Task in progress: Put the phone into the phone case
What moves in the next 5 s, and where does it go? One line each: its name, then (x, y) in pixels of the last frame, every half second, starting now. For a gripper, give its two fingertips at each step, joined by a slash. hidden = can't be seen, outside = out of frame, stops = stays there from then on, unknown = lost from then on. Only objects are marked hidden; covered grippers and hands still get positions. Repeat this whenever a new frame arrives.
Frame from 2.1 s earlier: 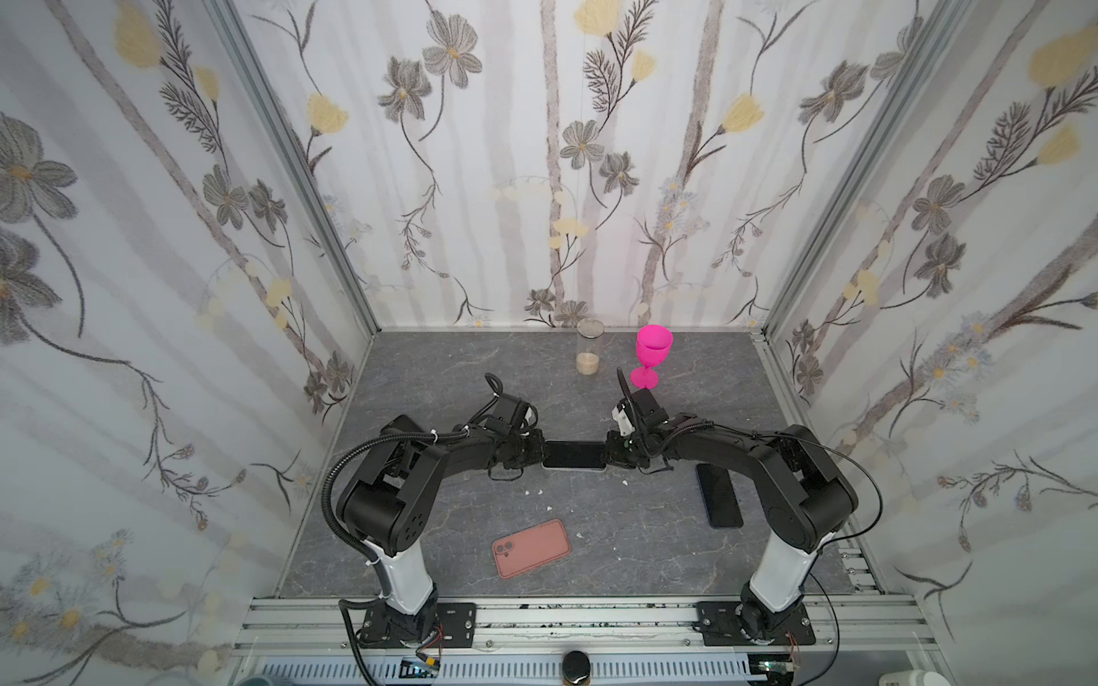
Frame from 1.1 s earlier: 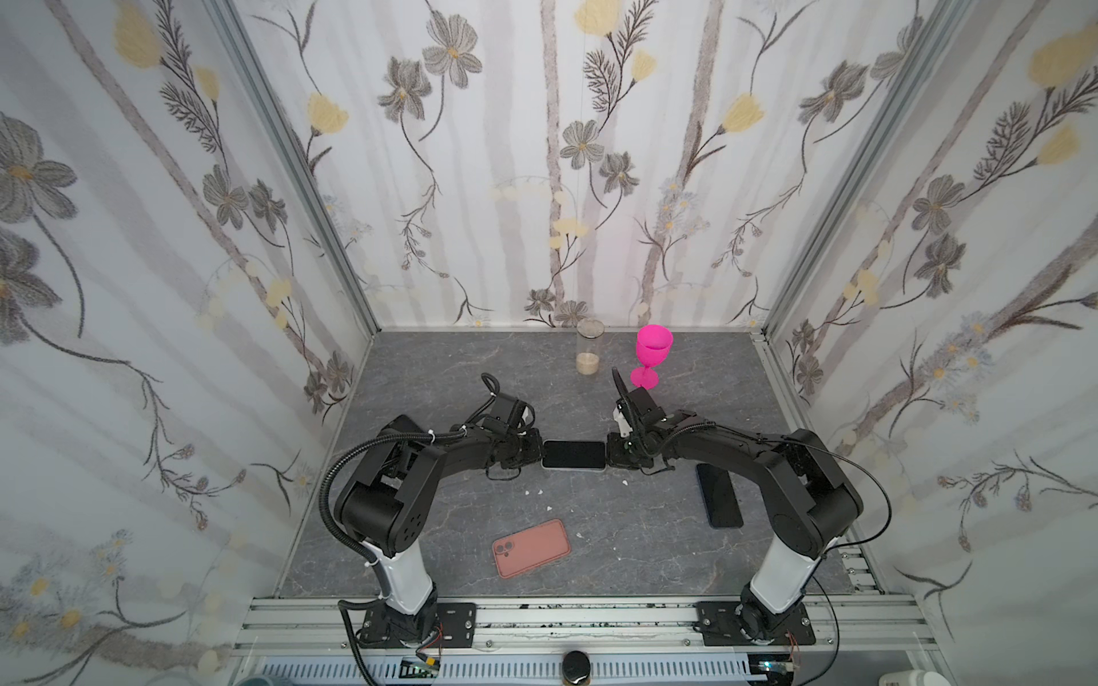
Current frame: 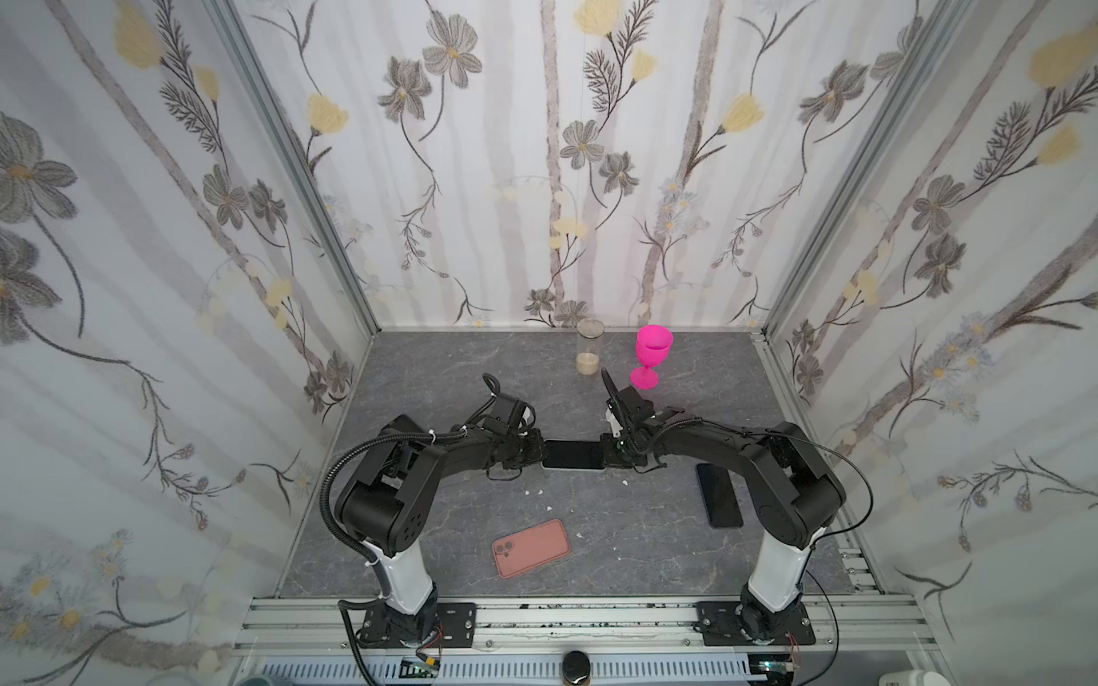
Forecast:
right gripper: (600, 451)/(600, 458) (597, 453)/(597, 460) (597, 439)/(597, 446) (604, 430)/(604, 437) (606, 429)/(606, 435) (602, 434)/(602, 441) (600, 437)/(600, 444) stops

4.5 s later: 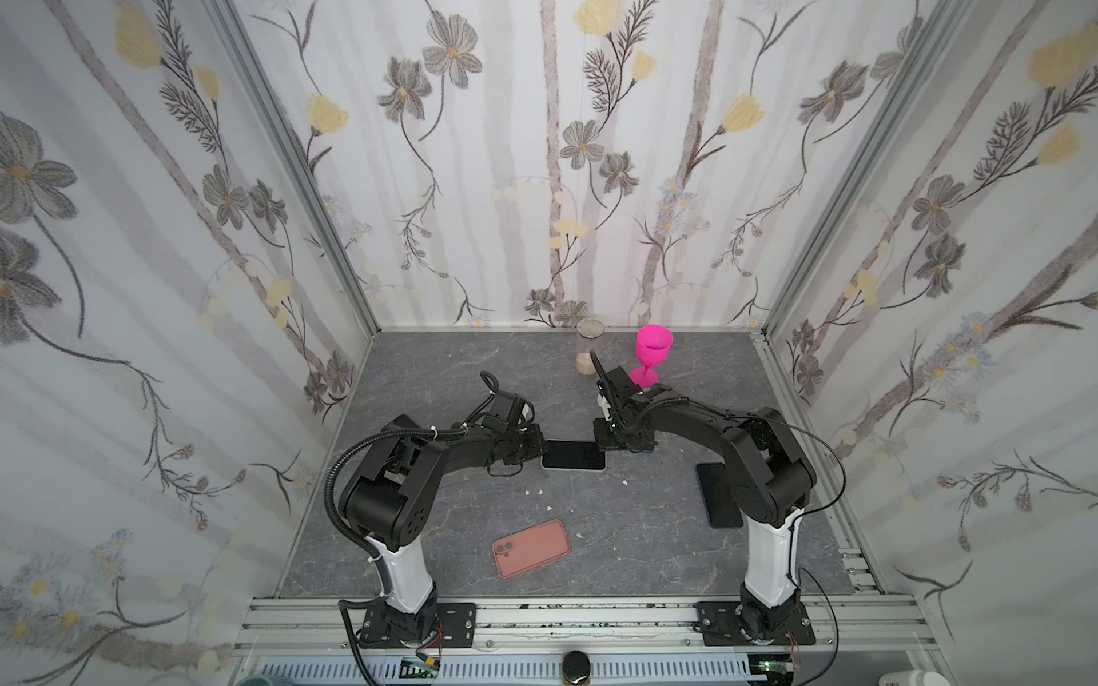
left gripper: (546, 446)/(544, 451) (544, 447)/(543, 452) (542, 436)/(540, 444) (538, 407)/(534, 423) (528, 396)/(522, 422) (515, 424)/(504, 463) (516, 453)/(501, 494) stops
right gripper: (595, 439)/(595, 446) (594, 440)/(594, 447) (592, 433)/(593, 443) (587, 414)/(591, 431) (585, 397)/(594, 425) (587, 406)/(598, 443) (576, 454)/(587, 484) (580, 451)/(592, 480) (580, 442)/(588, 475) (582, 441)/(587, 477) (577, 437)/(577, 471)

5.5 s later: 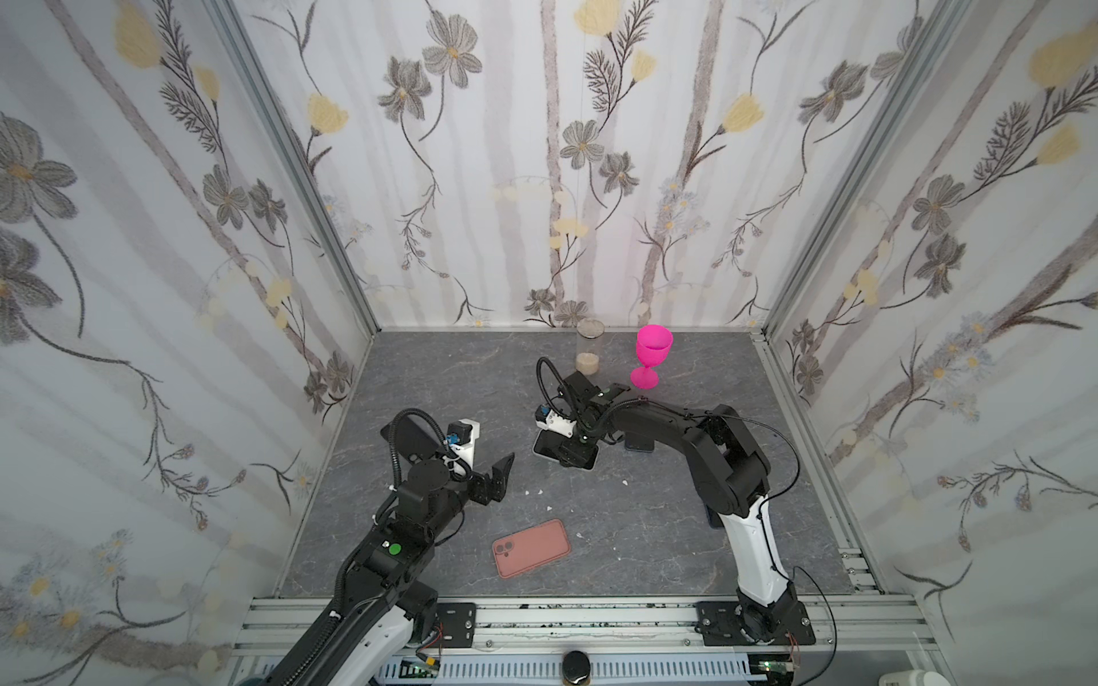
phone in light-rimmed case: (564, 449) (546, 425) (533, 409) (521, 392) stops
left gripper: (515, 454)/(501, 496) (513, 453)/(501, 496) (512, 451)/(500, 495) (511, 449)/(499, 494) (509, 448)/(498, 493) (508, 447)/(499, 490) (531, 437)/(520, 477) (558, 435)/(547, 471) (559, 495)/(558, 529) (559, 518)/(559, 549) (564, 509)/(564, 538)
right gripper: (573, 434)/(568, 466) (552, 413)/(537, 437) (541, 398)/(525, 421) (529, 383)/(512, 404) (530, 377)/(512, 396) (526, 353)/(521, 377) (563, 362)/(567, 391) (615, 395)/(617, 425) (633, 434)/(635, 465) stops

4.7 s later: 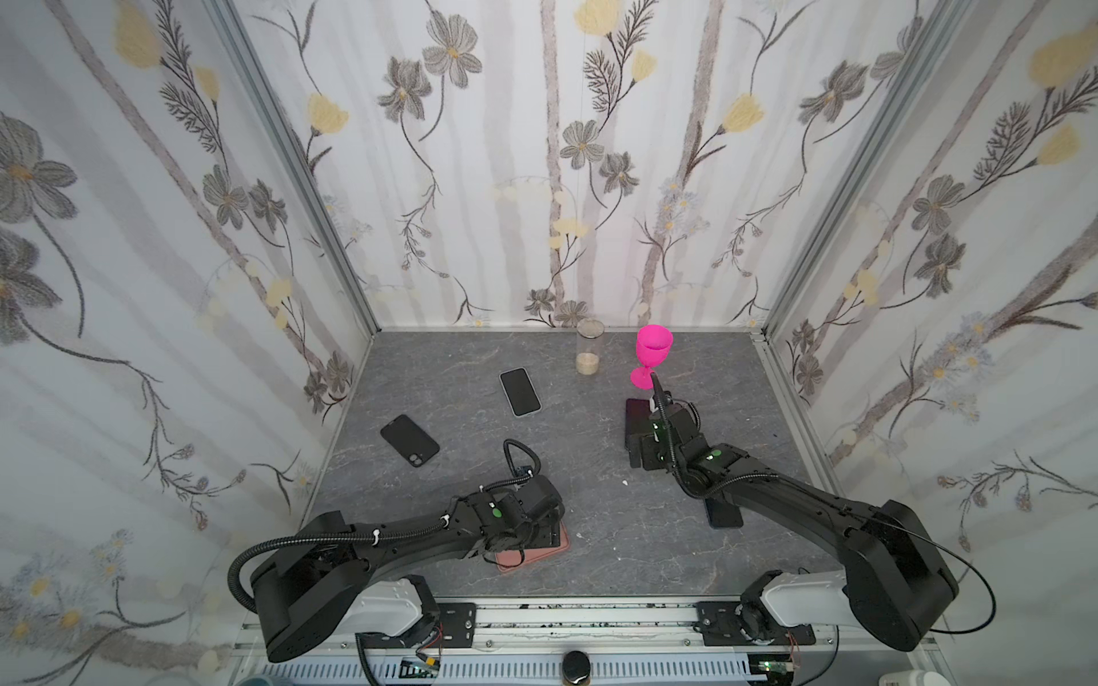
pink phone case: (532, 544) (537, 534) (547, 508) (564, 479) (572, 468) stops
left gripper: (559, 516)/(559, 547) (567, 503)/(567, 533) (585, 479)/(581, 508) (605, 462)/(595, 491) (615, 455)/(606, 485) (619, 445)/(610, 476) (612, 413)/(600, 446) (579, 392)/(572, 427) (571, 389)/(565, 424) stops
right gripper: (628, 436)/(631, 466) (636, 436)/(638, 466) (637, 434)/(640, 465) (638, 432)/(642, 463) (640, 431)/(642, 462) (639, 425)/(642, 456) (645, 421)/(649, 452) (641, 413)/(644, 444) (630, 411)/(633, 441) (619, 414)/(620, 441) (613, 416)/(615, 442)

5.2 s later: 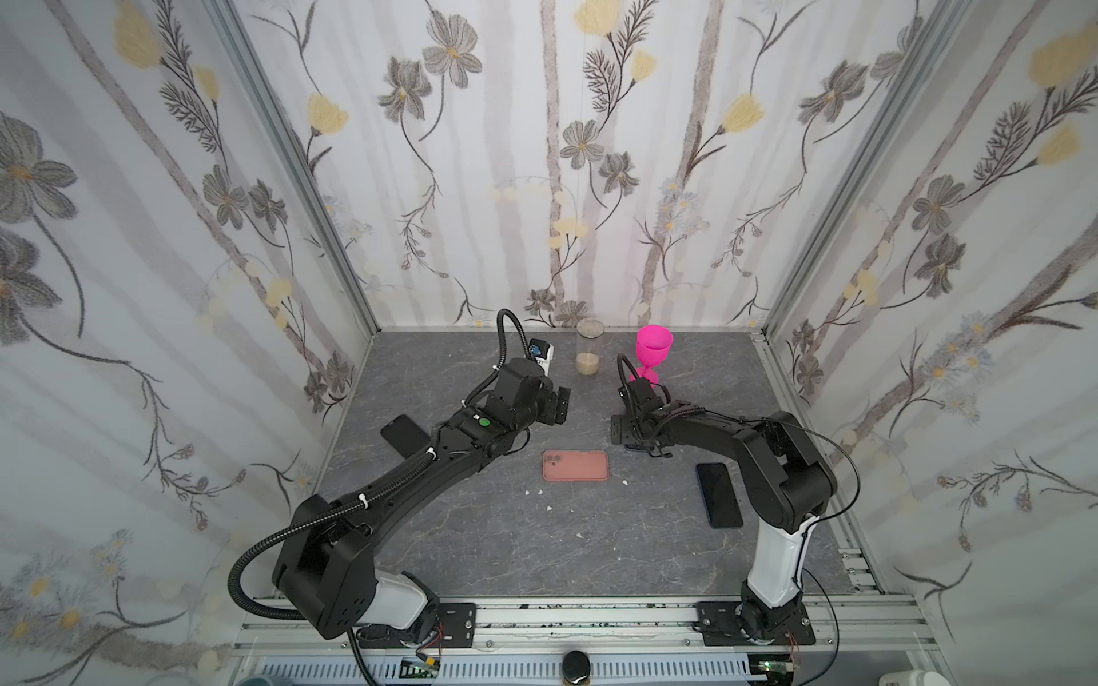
dark blue-edged phone: (638, 424) (638, 424) (639, 425) (641, 430) (638, 426) (614, 414) (594, 407) (577, 414) stops
left gripper: (570, 388)/(563, 424) (567, 387)/(561, 422) (564, 386)/(559, 420) (562, 384)/(557, 420) (559, 382)/(554, 418) (558, 382)/(553, 415) (553, 377)/(546, 408) (558, 379)/(550, 405) (564, 384)/(558, 405) (563, 385)/(557, 403) (555, 381)/(550, 398)
right gripper: (611, 417)/(612, 442) (616, 418)/(618, 443) (622, 421)/(624, 446) (628, 430)/(630, 453) (631, 434)/(634, 454) (613, 432)/(620, 450) (599, 429)/(607, 446) (583, 435)/(592, 448) (581, 435)/(589, 448) (587, 433)/(587, 453) (600, 427)/(588, 454)

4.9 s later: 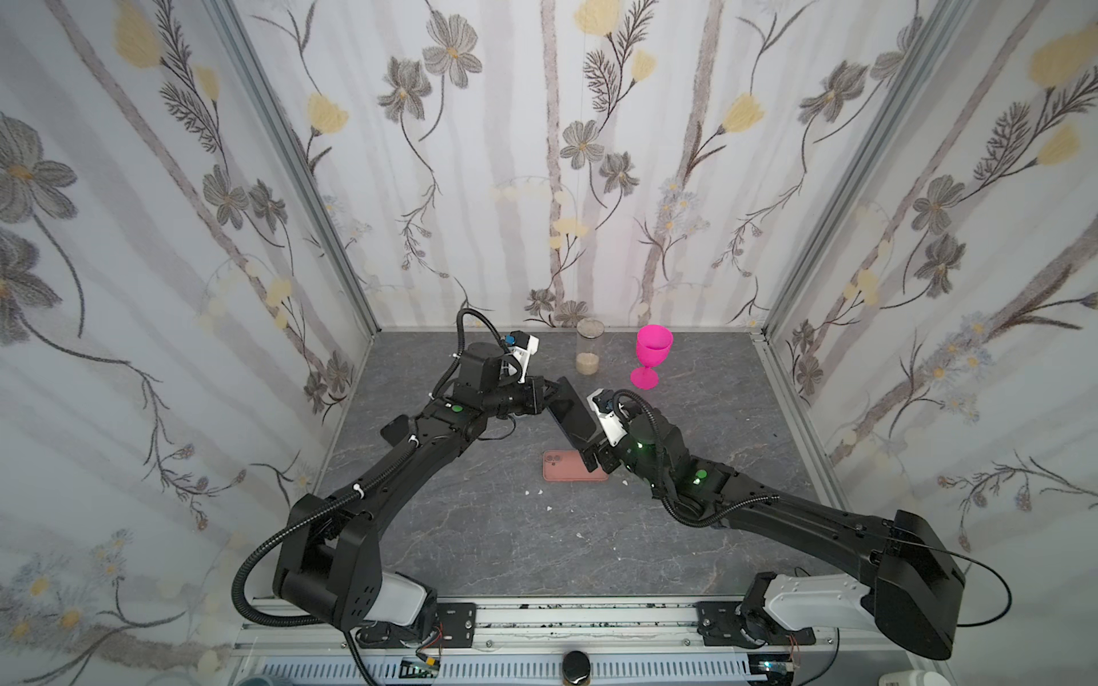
dark blue-edged phone: (573, 412) (567, 391) (561, 370) (563, 377) (563, 381) (587, 366) (643, 360) (659, 376) (634, 395) (610, 415) (590, 430)
left gripper: (559, 384)/(552, 401) (540, 370)/(539, 382) (520, 355)/(525, 364) (516, 360)/(522, 369) (515, 364)/(520, 370) (483, 332)/(503, 357) (459, 331)/(490, 333) (505, 377)/(515, 401) (519, 393)/(525, 416) (533, 409)/(534, 432) (544, 422)/(542, 444)
right gripper: (595, 432)/(583, 460) (619, 406)/(606, 432) (643, 381)/(628, 405) (623, 377)/(609, 400) (606, 388)/(599, 396) (626, 377)/(619, 386) (670, 373)/(663, 381) (683, 387)/(673, 399) (658, 400)/(651, 413) (633, 413)/(629, 426) (612, 424)/(611, 437)

